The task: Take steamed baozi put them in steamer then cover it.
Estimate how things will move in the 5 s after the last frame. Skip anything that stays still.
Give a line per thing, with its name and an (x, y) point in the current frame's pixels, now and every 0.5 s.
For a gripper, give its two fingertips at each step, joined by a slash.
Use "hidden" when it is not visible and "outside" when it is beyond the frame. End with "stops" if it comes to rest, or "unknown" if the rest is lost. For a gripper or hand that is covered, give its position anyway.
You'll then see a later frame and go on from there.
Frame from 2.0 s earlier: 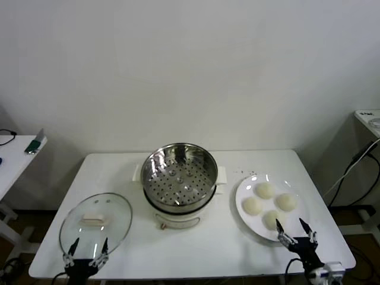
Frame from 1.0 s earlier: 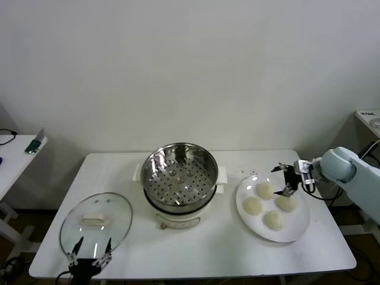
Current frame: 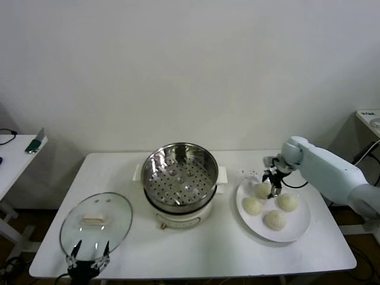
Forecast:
white baozi: (265, 190) (255, 169) (219, 152) (187, 156) (183, 162) stops
robot's left gripper: (83, 239)/(110, 239) (81, 239)/(108, 239) (83, 235)/(111, 235) (85, 237)/(112, 237) (85, 236)/(112, 236) (85, 235)/(113, 235) stops
robot's right gripper: (265, 184)/(270, 199) (254, 161)/(262, 175) (196, 141)/(212, 150) (179, 158)/(195, 160) (176, 163)/(192, 164) (174, 163)/(195, 165) (211, 137)/(230, 150) (256, 171)/(266, 192) (258, 193)/(262, 214) (254, 197)/(257, 214) (252, 186)/(255, 202)

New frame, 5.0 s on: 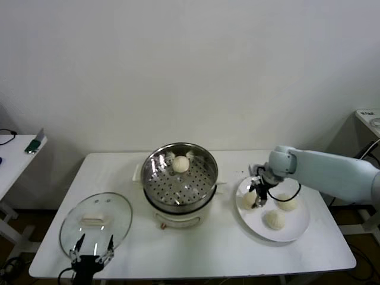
white baozi: (251, 200) (230, 160) (180, 158) (164, 176) stops
white baozi: (275, 220) (275, 220) (275, 220) (275, 220) (275, 220) (275, 220) (275, 220) (275, 220) (275, 220) (250, 197) (209, 165)
robot's right gripper: (252, 186)/(255, 202) (219, 142)/(223, 159) (175, 156)/(179, 173) (163, 169)/(167, 186) (175, 160)/(181, 180) (251, 168)/(260, 190) (275, 200)/(282, 223) (277, 207)/(282, 229) (277, 211)/(281, 229) (259, 174)/(268, 190) (198, 153)/(215, 163)

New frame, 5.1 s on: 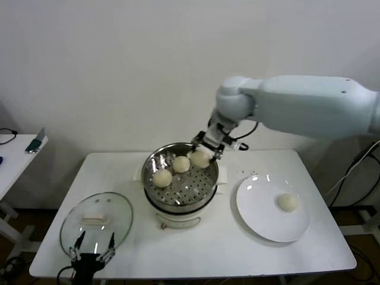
white baozi: (201, 159) (182, 187) (178, 192) stops
white baozi: (287, 202) (287, 202) (287, 202) (287, 202) (287, 202) (287, 202) (288, 201) (280, 193) (242, 155) (208, 160) (198, 171)
robot's right gripper: (189, 158)/(207, 167) (174, 187)/(192, 190) (168, 190)/(191, 193) (211, 157)/(232, 169) (276, 170)/(288, 191) (289, 188)/(297, 208) (289, 194)/(295, 212) (286, 186)/(291, 201) (243, 142)/(248, 159) (205, 154)/(210, 170) (198, 167)/(203, 183)

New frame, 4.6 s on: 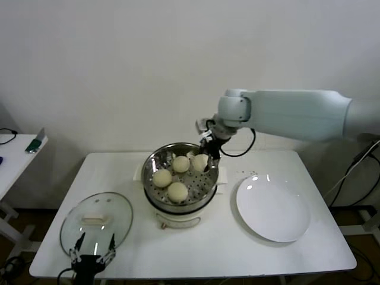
white baozi: (201, 163) (197, 173) (195, 178) stops
glass lid with white handle: (96, 226) (96, 226) (96, 226) (96, 226) (96, 226) (96, 226) (96, 226) (96, 226) (93, 224) (87, 218) (94, 208)
robot's left gripper: (86, 231)/(115, 232) (86, 231)/(115, 232) (85, 228)/(113, 229) (78, 221)/(107, 223) (76, 211)/(105, 214) (54, 206)/(83, 213) (75, 212)/(86, 223) (90, 209)/(94, 220) (92, 202)/(95, 209) (91, 204)/(91, 205) (69, 184)/(70, 185)
robot's right gripper: (203, 158)/(208, 174) (197, 168)/(203, 184) (194, 157)/(200, 177) (219, 109)/(209, 128) (267, 125)/(248, 135) (291, 181)/(270, 186) (298, 203)/(276, 205) (303, 213)/(280, 214) (306, 215)/(283, 216) (305, 213)/(282, 214) (303, 212)/(280, 214)

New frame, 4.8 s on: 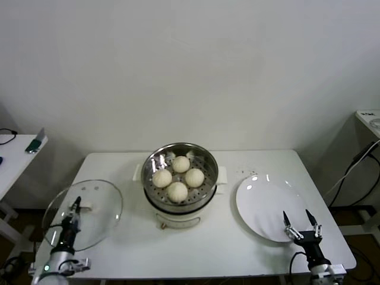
glass lid with white handle: (83, 215) (110, 197) (138, 179) (161, 169) (175, 170) (180, 172) stops
robot's left gripper: (81, 196)/(82, 197) (66, 163)/(68, 165) (115, 150)/(116, 151) (164, 143)/(164, 145) (176, 149)/(176, 150) (177, 149)/(177, 151) (177, 152)/(178, 153) (175, 151)/(176, 154) (167, 149)/(172, 162) (111, 162)/(132, 176) (82, 188)/(110, 192)
robot's right gripper: (304, 212)/(281, 213) (303, 213)/(279, 215) (302, 209)/(279, 211) (302, 207)/(279, 210) (302, 207)/(279, 209) (303, 208)/(279, 210) (303, 208)/(279, 210) (302, 208)/(279, 210) (297, 209)/(274, 212) (297, 209)/(273, 210) (297, 209)/(274, 209)

